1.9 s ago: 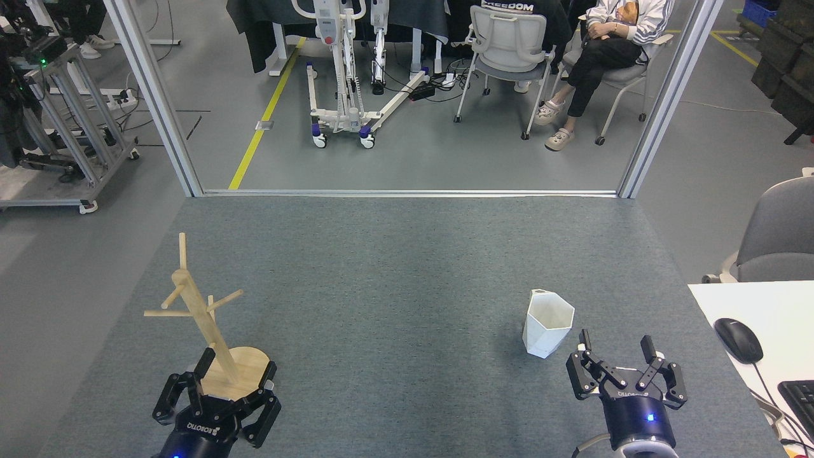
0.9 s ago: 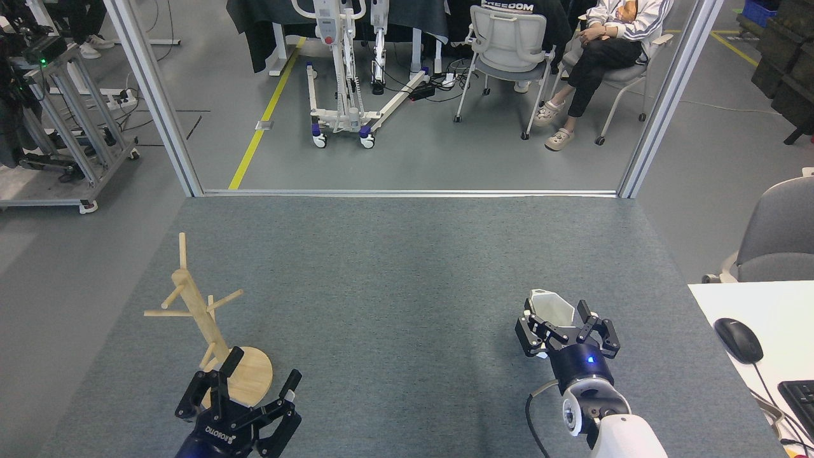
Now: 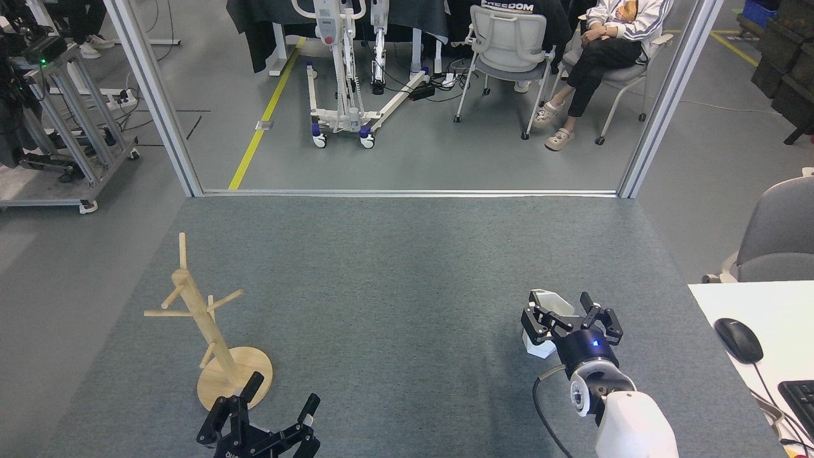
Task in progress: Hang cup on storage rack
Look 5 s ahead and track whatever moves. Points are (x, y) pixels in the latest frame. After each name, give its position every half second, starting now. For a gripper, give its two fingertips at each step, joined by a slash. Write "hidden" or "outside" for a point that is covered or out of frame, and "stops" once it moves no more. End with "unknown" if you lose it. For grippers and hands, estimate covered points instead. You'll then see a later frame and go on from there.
white hexagonal cup: (548, 323) (548, 323) (548, 323) (548, 320) (545, 318) (531, 307) (514, 261) (477, 233) (454, 220) (447, 224) (445, 227)
robot's left gripper: (265, 374)/(315, 395) (327, 379)/(373, 400) (329, 383)/(375, 404) (326, 384)/(372, 405) (326, 386)/(371, 407) (325, 389)/(371, 410) (325, 391)/(371, 412) (380, 377)/(428, 394) (403, 337)/(453, 350) (412, 313)/(463, 323) (414, 264)/(461, 273)
robot's right gripper: (583, 297)/(536, 297) (592, 327)/(544, 328) (595, 342)/(548, 342) (584, 320)/(539, 321) (572, 311)/(527, 313) (528, 289)/(528, 289) (505, 241)/(505, 241) (470, 214)/(470, 214) (452, 193)/(452, 193) (447, 201)/(447, 201) (447, 203)/(447, 203)

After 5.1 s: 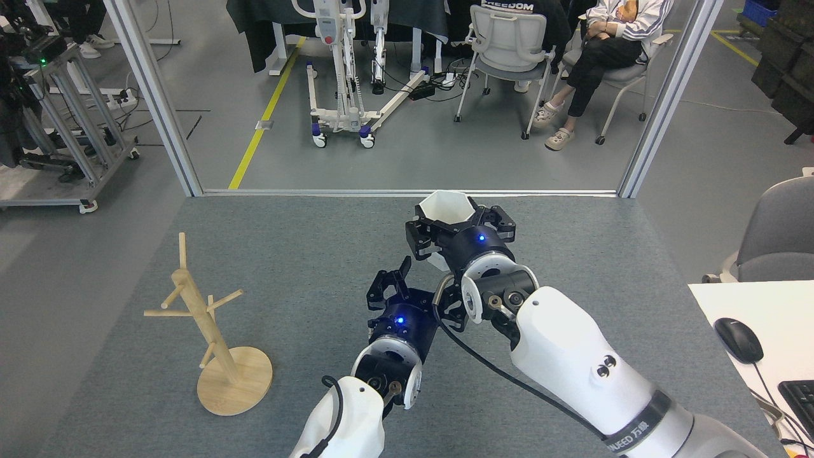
white hexagonal cup: (445, 228) (431, 228) (425, 226) (426, 224) (428, 225) (430, 226) (434, 228) (437, 230) (440, 237) (432, 248) (364, 254)
robot's left gripper: (413, 257)/(460, 267) (412, 243)/(459, 254) (414, 226)/(447, 235) (431, 230)/(434, 231) (437, 233)/(437, 233) (438, 232)/(438, 232) (442, 237)/(442, 237) (444, 238)/(444, 238) (447, 248)/(447, 248) (438, 256)/(438, 256) (372, 253)/(372, 253)
robot's right gripper: (446, 204)/(446, 204) (432, 204)/(432, 204) (424, 205)/(424, 205) (445, 204)/(406, 210) (453, 205)/(399, 213) (453, 206)/(399, 215) (467, 211)/(413, 220) (477, 216)/(422, 224) (491, 153)/(432, 160) (613, 249)/(563, 250) (639, 341)/(589, 341)

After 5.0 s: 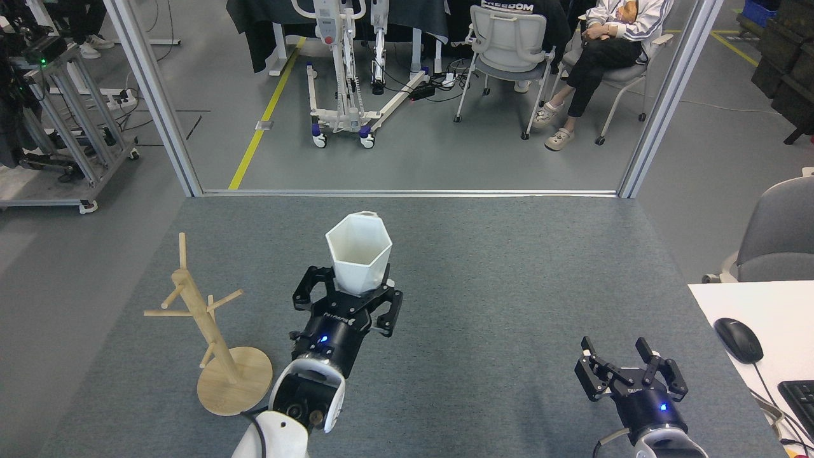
white hexagonal cup: (360, 254) (273, 332) (166, 401) (137, 410) (122, 391) (120, 365) (123, 348) (127, 344) (145, 341) (151, 343) (163, 345)
robot's left gripper: (365, 257)/(365, 257) (299, 329)/(299, 329) (166, 389)/(166, 389) (145, 402)/(145, 402) (127, 384)/(127, 384) (125, 358)/(125, 358) (128, 341)/(128, 341) (133, 337)/(133, 337) (151, 335)/(151, 335) (119, 340)/(187, 337) (126, 340)/(193, 338)
robot's right gripper: (638, 343)/(588, 343) (638, 349)/(588, 348) (636, 349)/(586, 348) (633, 350)/(583, 350) (630, 340)/(580, 340) (615, 338)/(566, 339) (614, 334)/(564, 335) stops

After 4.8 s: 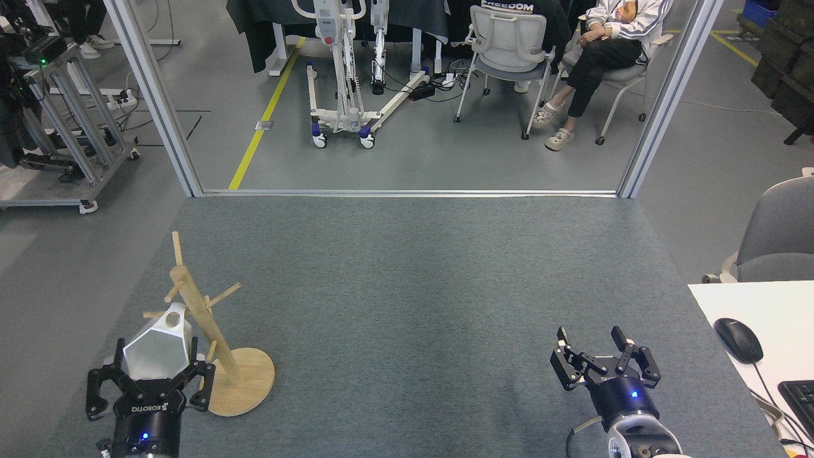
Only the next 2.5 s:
white hexagonal cup: (159, 346) (171, 343) (175, 348) stops
robot's left gripper: (124, 339)/(191, 337) (137, 350)/(202, 349) (150, 375)/(211, 374) (195, 432)/(255, 435) (284, 367)/(341, 386) (320, 304)/(375, 317)
robot's right gripper: (614, 330)/(565, 332) (614, 326)/(564, 327) (615, 301)/(564, 303) (623, 282)/(570, 285) (648, 305)/(592, 303) (662, 326)/(605, 321)

